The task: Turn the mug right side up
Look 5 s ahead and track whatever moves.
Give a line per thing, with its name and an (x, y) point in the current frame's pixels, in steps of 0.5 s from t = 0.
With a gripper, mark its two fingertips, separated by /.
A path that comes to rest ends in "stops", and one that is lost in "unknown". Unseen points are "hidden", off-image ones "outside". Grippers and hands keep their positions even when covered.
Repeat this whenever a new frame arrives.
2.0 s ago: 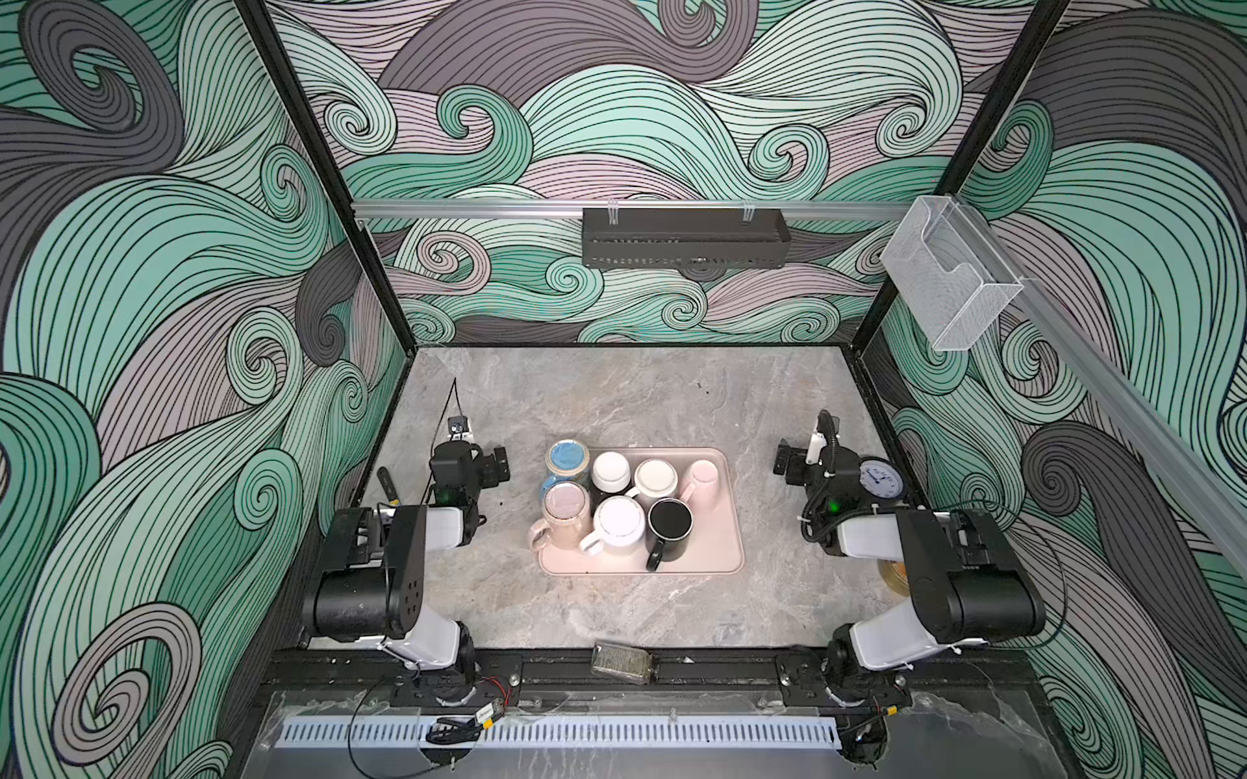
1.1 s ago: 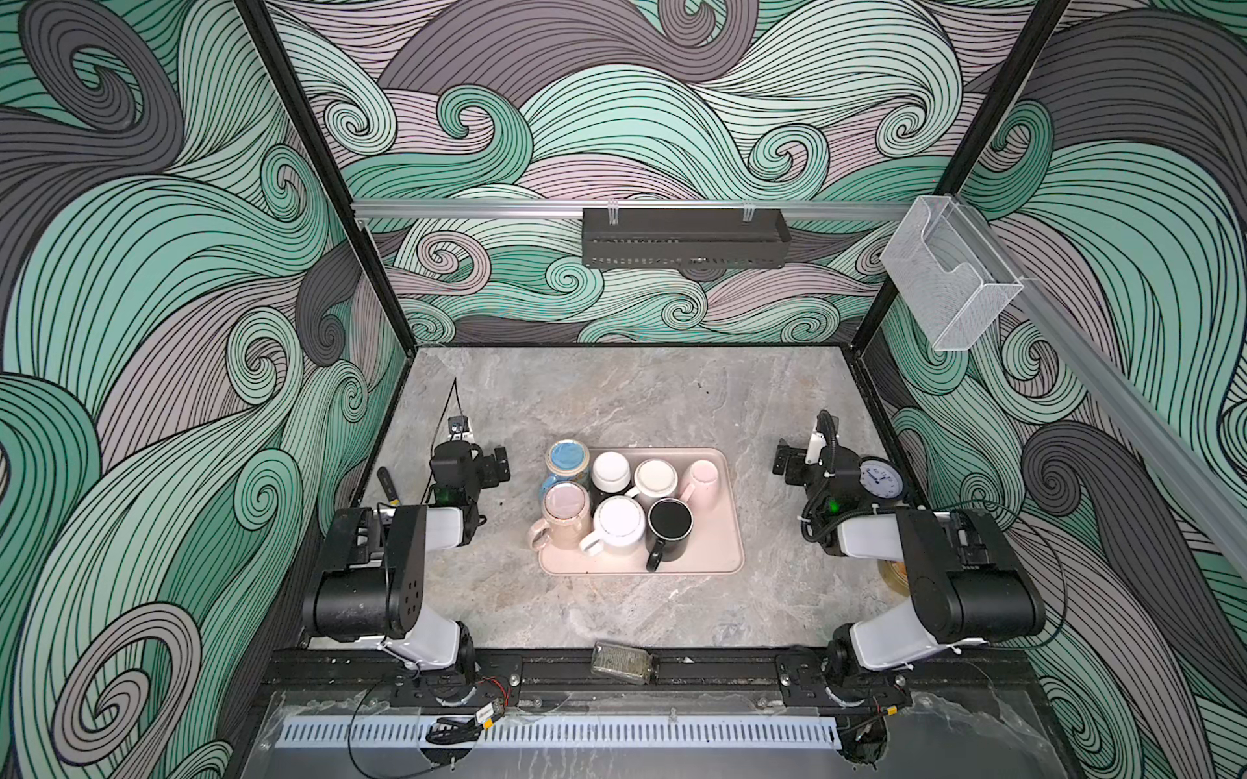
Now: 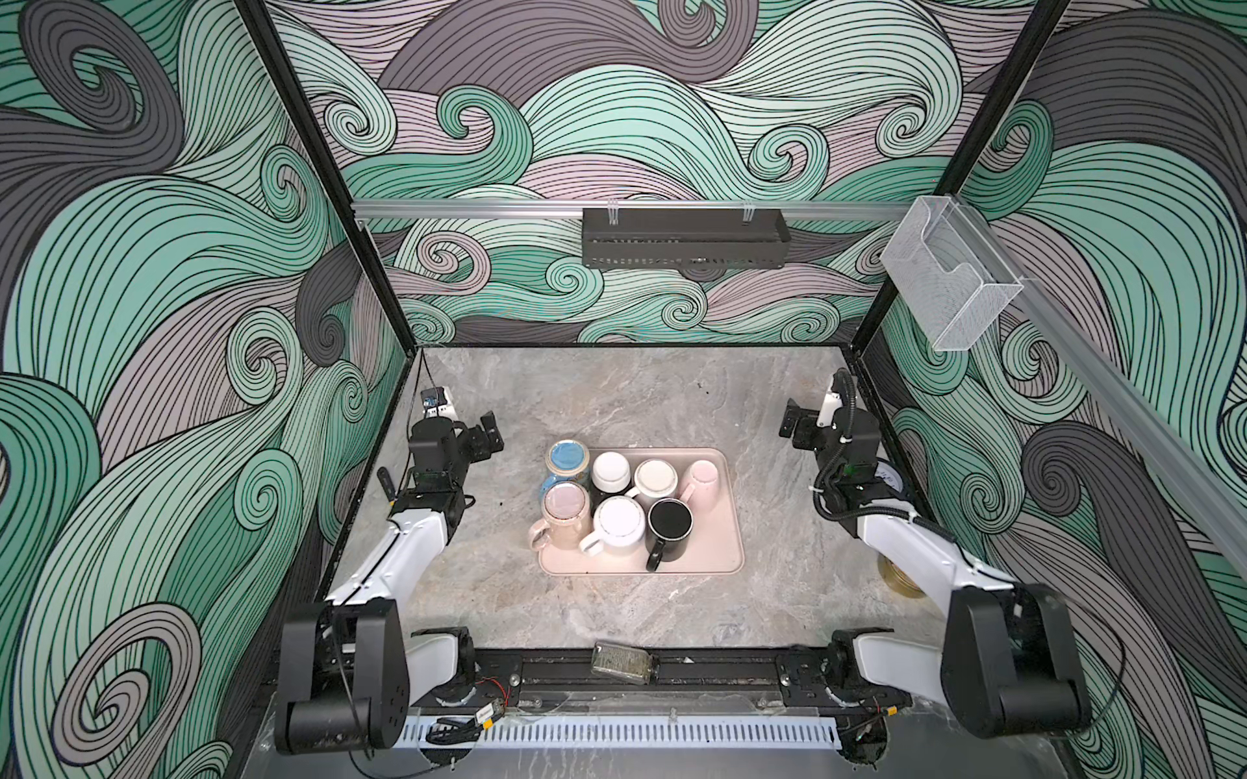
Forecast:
robot's left gripper: (444, 427)/(491, 415) (523, 446)/(568, 445) (529, 520)/(576, 523) (526, 522)/(574, 529) (533, 522)/(575, 530) (547, 528)/(562, 530) stops
robot's right gripper: (789, 402)/(840, 408) (728, 433)/(770, 429) (710, 449)/(748, 439) (712, 452)/(750, 442) (712, 450)/(749, 441) (713, 447)/(746, 440) (713, 447)/(746, 440) (713, 445)/(744, 439) (714, 446)/(742, 441) (711, 444)/(739, 439) (707, 448)/(730, 444)

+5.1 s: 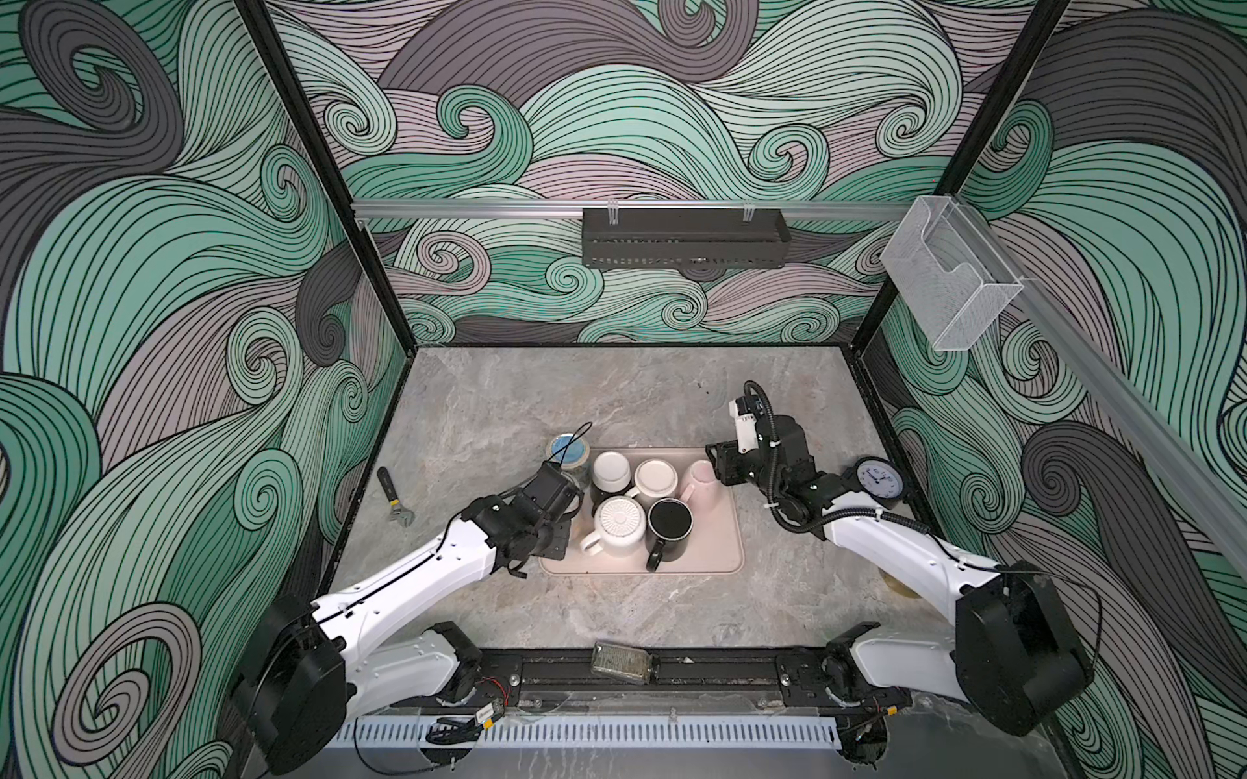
peach iridescent mug: (563, 512) (570, 487) (597, 428) (628, 363) (649, 360) (662, 359) (674, 357) (683, 355) (679, 348) (677, 348) (687, 354)
robot's left gripper: (543, 532)/(553, 534) (542, 525)/(552, 528) (591, 457)/(600, 459) (632, 385)/(636, 382) (648, 382)/(650, 378) (655, 379)/(656, 375) (676, 385)/(677, 380) (684, 386)/(685, 383) (685, 379)/(685, 376) (683, 382)/(686, 370) (611, 365)/(636, 350)
robot's right gripper: (706, 449)/(726, 446) (700, 437)/(719, 433) (688, 425)/(703, 423) (689, 410)/(697, 410) (698, 389)/(702, 395) (690, 387)/(692, 394) (682, 389)/(683, 396) (686, 380)/(686, 385) (688, 371)/(687, 374) stops

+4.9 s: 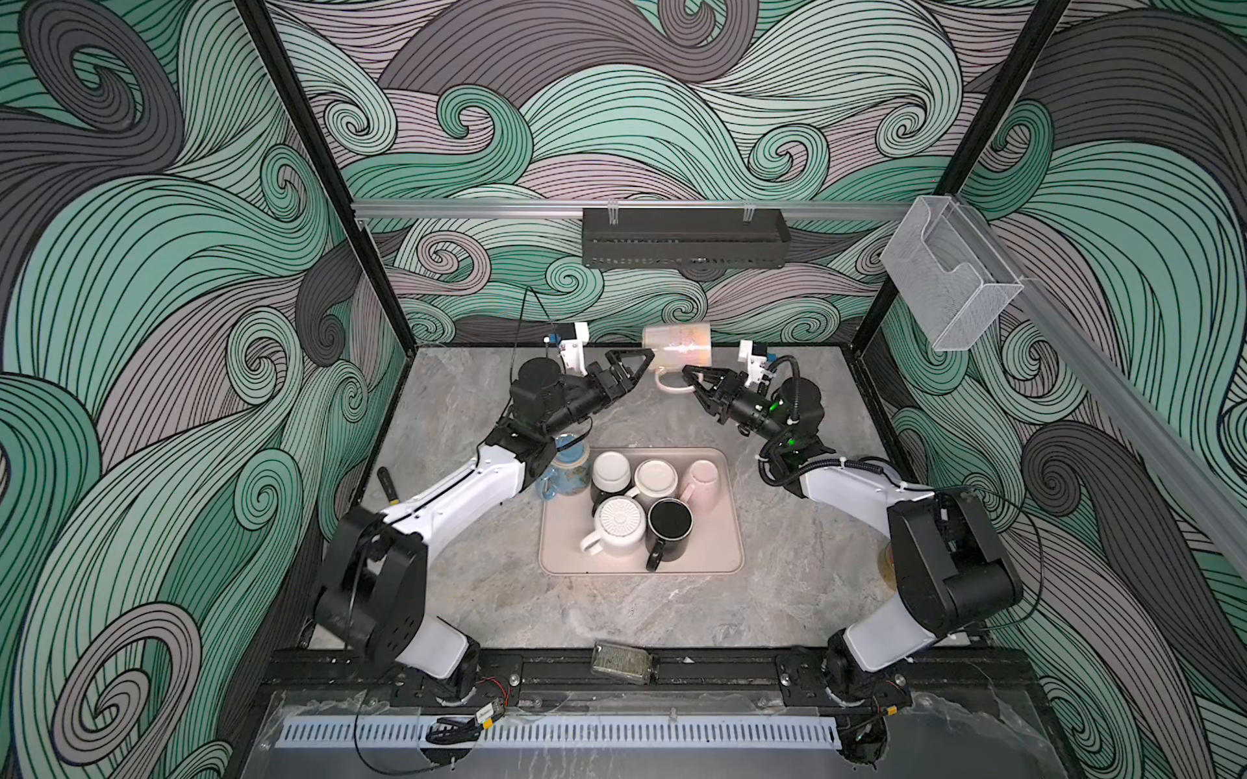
peach iridescent mug: (676, 351) (731, 366) (768, 388) (769, 404) (768, 414) stops
robot's left gripper: (632, 371)/(652, 355) (534, 403)/(565, 385) (501, 447)/(543, 431) (512, 457)/(552, 442) (519, 459)/(558, 446) (520, 463)/(559, 450) (520, 474)/(559, 461) (520, 477)/(559, 463) (517, 479)/(556, 467) (515, 480)/(559, 475) (526, 471)/(569, 476)
robot's right gripper: (685, 368)/(685, 373) (731, 381)/(735, 385) (768, 405)/(776, 406) (772, 421)/(780, 421) (768, 432)/(776, 432) (768, 441)/(776, 441) (766, 438)/(775, 438) (765, 430)/(775, 431) (766, 421)/(791, 422) (754, 408)/(781, 407) (744, 426)/(769, 423)

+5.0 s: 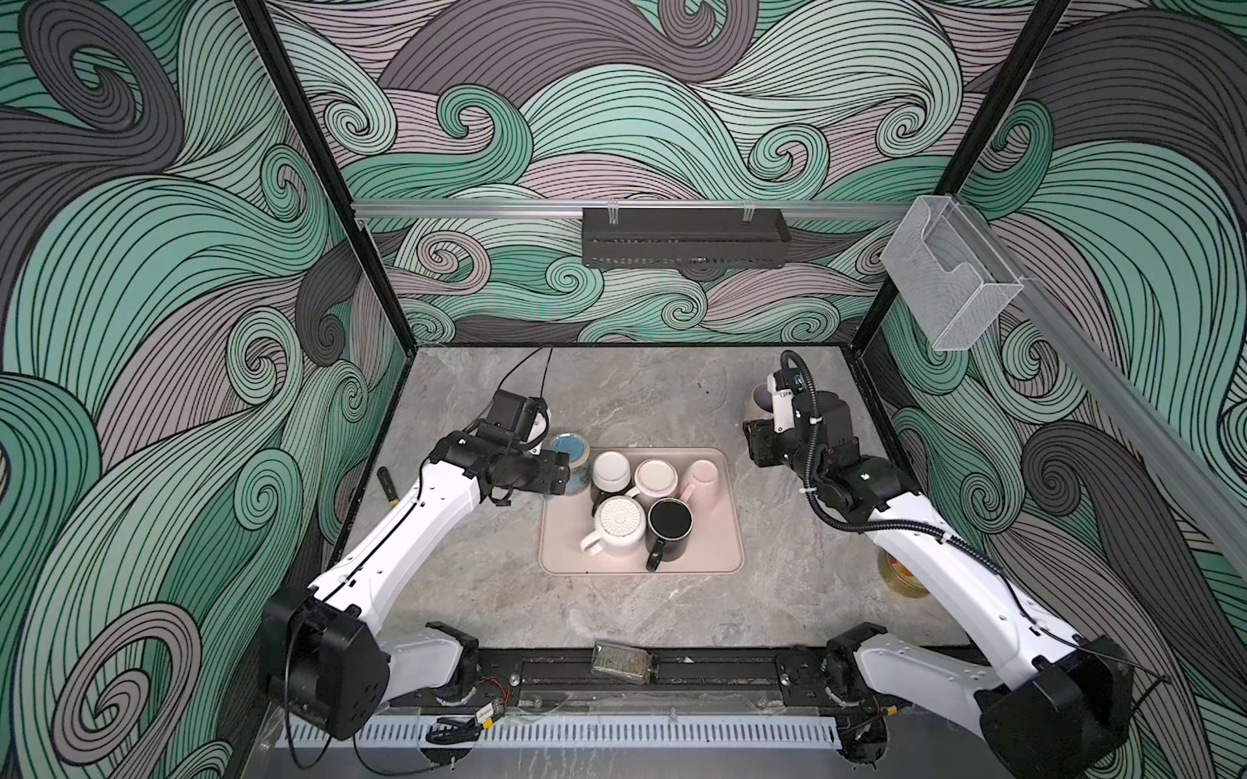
robot's left gripper: (526, 471)/(569, 476) (531, 464)/(570, 467) (536, 471)/(574, 473) (544, 476)/(576, 478) (551, 482)/(579, 484) (553, 482)/(576, 485) (554, 482)/(571, 484) (559, 481)/(568, 482) (558, 481)/(567, 482) (556, 486)/(565, 487) (558, 468)/(567, 469)
robot's right gripper: (744, 426)/(769, 423) (735, 434)/(760, 430) (731, 437)/(756, 433) (730, 437)/(754, 433) (728, 436)/(752, 433) (728, 436)/(751, 433) (725, 438)/(748, 435) (720, 438)/(743, 435) (702, 444)/(722, 442) (681, 435)/(700, 433) (667, 424)/(684, 423)

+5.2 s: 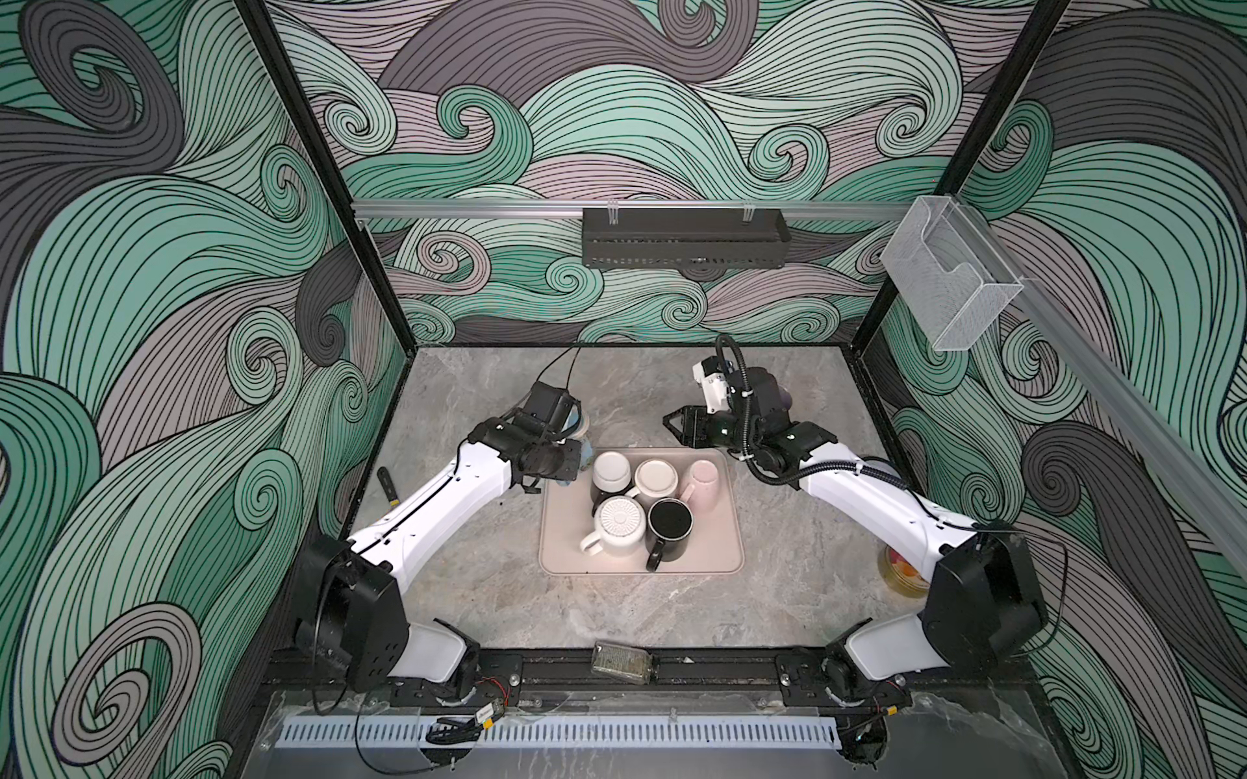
blue butterfly mug: (569, 436) (593, 388) (603, 370) (607, 362) (611, 354) (611, 351) (614, 353) (621, 360) (645, 374) (690, 376) (713, 391)
robot's left gripper: (559, 460)/(569, 461) (579, 412)/(589, 413) (589, 392)/(595, 390) (599, 370)/(602, 366) (611, 378)/(613, 374) (613, 379)/(614, 376) (618, 384)/(619, 380) (605, 392)/(618, 381) (541, 419)/(569, 403) (543, 438)/(575, 422) (556, 443)/(589, 430)
robot's right gripper: (663, 421)/(679, 421) (650, 409)/(662, 410) (644, 391)/(649, 393) (643, 381)/(644, 385) (636, 378)/(637, 384) (631, 371)/(631, 378) (624, 375)/(624, 379) (624, 381)/(625, 385) (652, 390)/(656, 394) (700, 402)/(708, 403) (714, 409)/(722, 408)

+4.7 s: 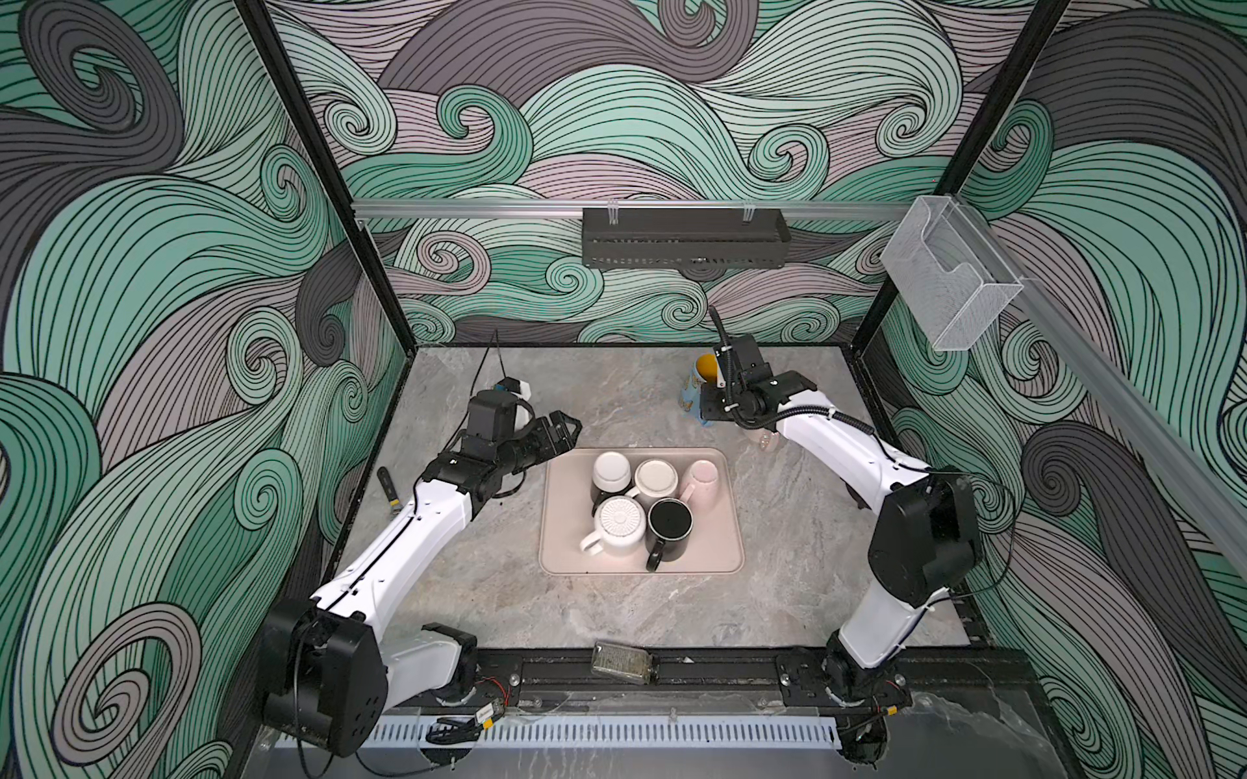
blue butterfly mug: (707, 386) (718, 397) (725, 403) stops
robot's left gripper: (548, 441)/(581, 426) (559, 443)/(592, 430) (560, 446)/(594, 434) (561, 449)/(595, 437) (565, 454)/(600, 443) (572, 459)/(606, 449) (568, 468)/(603, 461) (564, 514)/(604, 519) (566, 531)/(605, 543) (579, 531)/(614, 543) (590, 539)/(608, 545)
robot's right gripper: (708, 403)/(716, 403) (721, 408)/(729, 408) (725, 415)/(733, 415) (725, 425)/(733, 425) (725, 425)/(732, 425) (723, 426)/(736, 426) (722, 412)/(743, 414) (726, 401)/(747, 402) (726, 404)/(747, 405) (726, 410)/(747, 410) (724, 414)/(744, 415)

